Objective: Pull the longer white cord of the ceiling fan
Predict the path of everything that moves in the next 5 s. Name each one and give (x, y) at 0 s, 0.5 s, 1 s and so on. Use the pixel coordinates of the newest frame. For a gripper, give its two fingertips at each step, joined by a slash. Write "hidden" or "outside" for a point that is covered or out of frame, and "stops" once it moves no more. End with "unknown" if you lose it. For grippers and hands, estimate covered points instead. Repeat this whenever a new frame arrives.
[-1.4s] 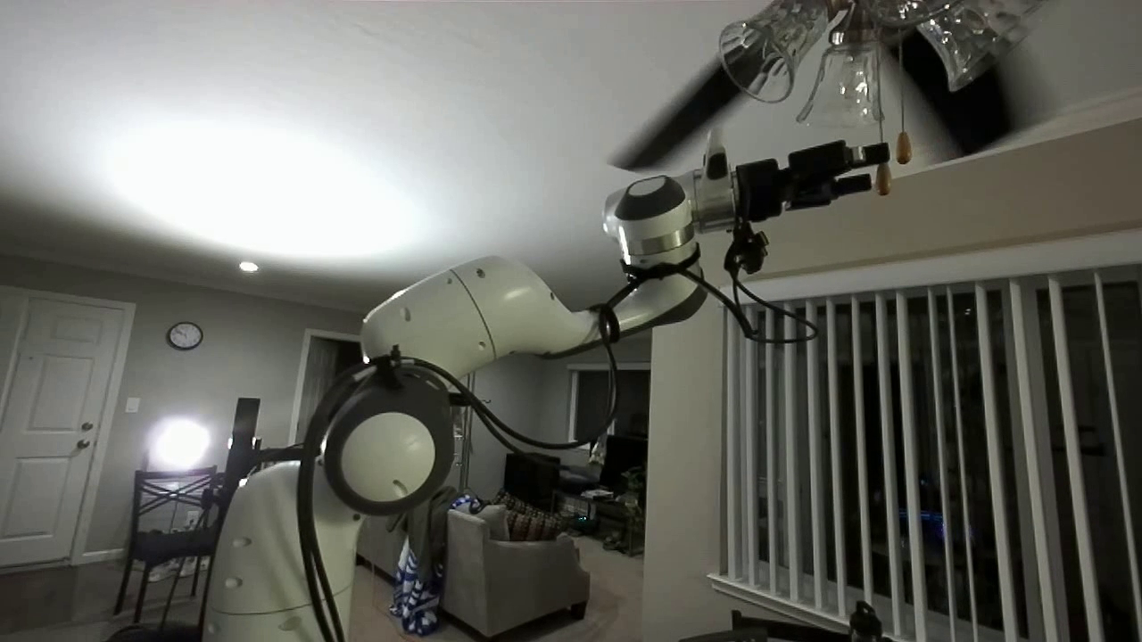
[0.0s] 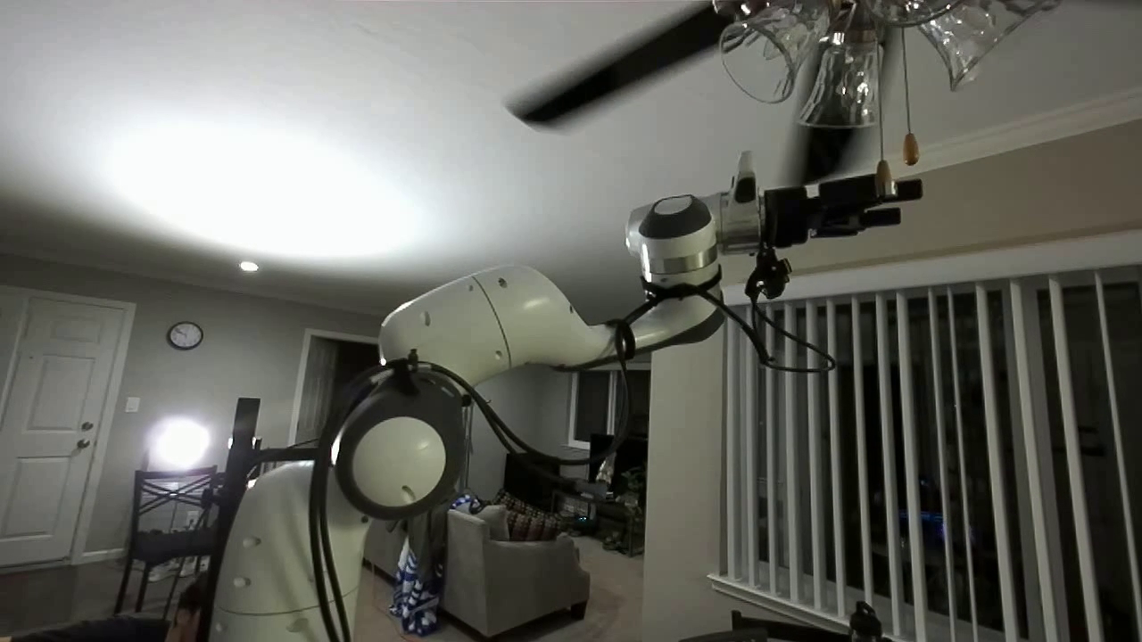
gripper: (922, 189)/(902, 213) (969, 192)/(945, 225) (974, 178)/(945, 216) (964, 179)/(930, 218) (955, 150)/(917, 193) (945, 169)/(903, 208) (901, 172)/(860, 211) (888, 171)/(847, 209) (892, 173)/(851, 210) (911, 176)/(874, 206) (909, 173)/(893, 187)

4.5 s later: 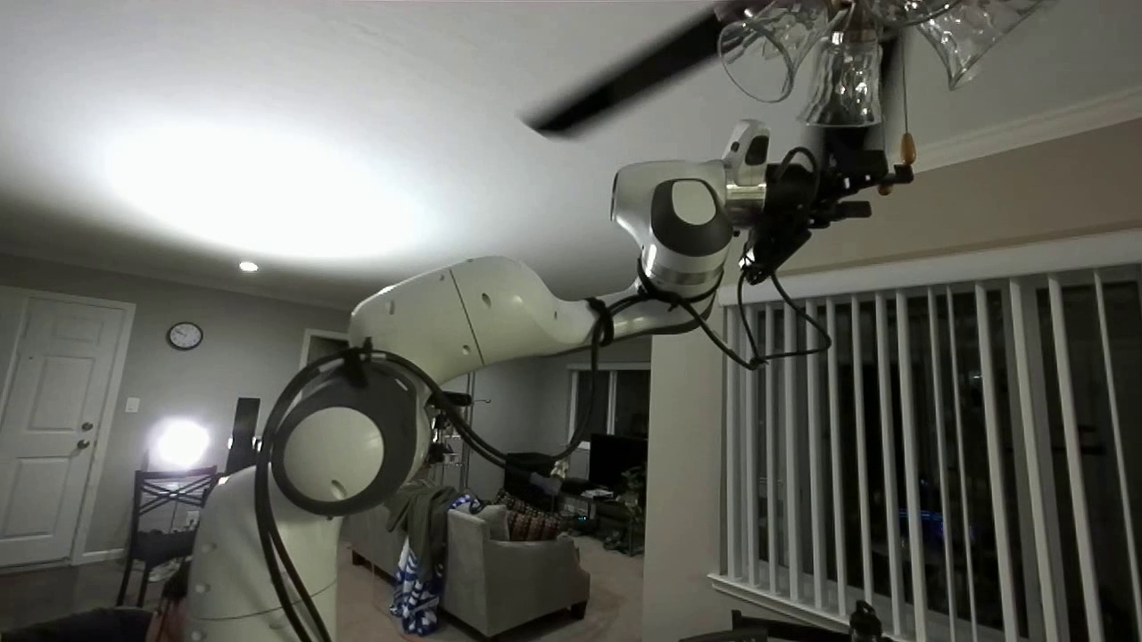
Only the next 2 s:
gripper: (910, 176)/(872, 208) (909, 173)/(891, 188) (913, 174)/(909, 178) (932, 196)/(928, 199) (934, 205)/(926, 211)

